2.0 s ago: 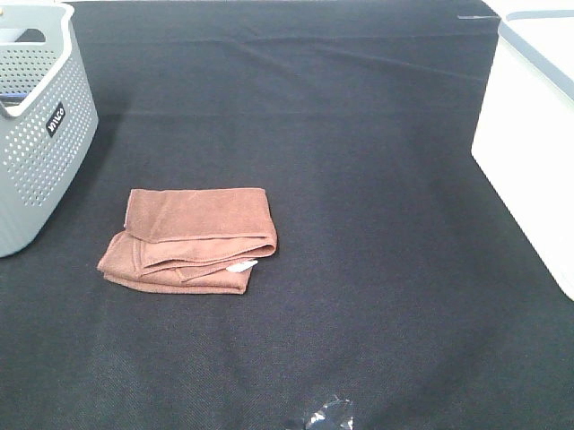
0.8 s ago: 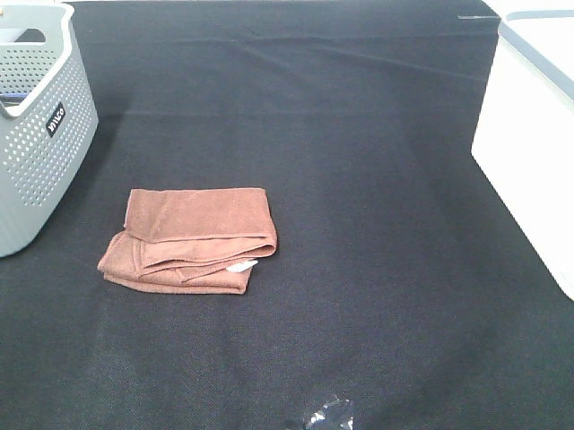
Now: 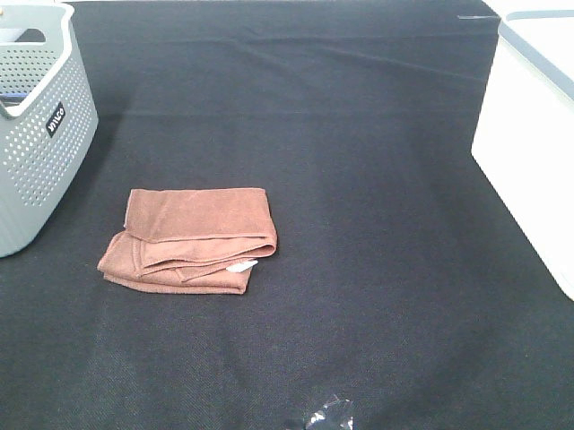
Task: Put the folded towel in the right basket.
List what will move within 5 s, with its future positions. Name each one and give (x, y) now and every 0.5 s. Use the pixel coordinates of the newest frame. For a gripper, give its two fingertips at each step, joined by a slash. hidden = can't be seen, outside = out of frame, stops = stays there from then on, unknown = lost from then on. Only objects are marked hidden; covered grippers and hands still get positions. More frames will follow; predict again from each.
folded brown towel: (190, 240) (190, 240) (190, 240) (190, 240) (190, 240) (190, 240) (190, 240) (190, 240) (190, 240) (176, 241) (189, 220)
black robot gripper: outside outside outside outside outside (416, 113)/(498, 157) (273, 166)/(343, 200) (250, 193)/(312, 224) (231, 201)/(290, 233) (180, 209)/(237, 236) (176, 198)/(223, 217)

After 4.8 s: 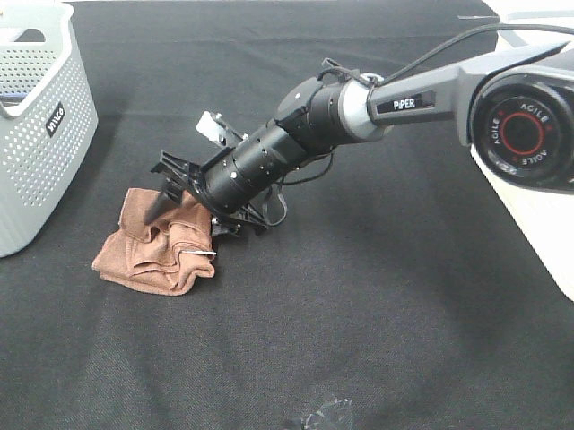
folded brown towel: (159, 243) (234, 186) (310, 130) (507, 22) hidden hidden hidden hidden hidden hidden hidden
black robot gripper: (146, 221)/(198, 242) (221, 163)/(259, 179) (296, 106)/(321, 116) outside outside outside outside outside outside outside outside

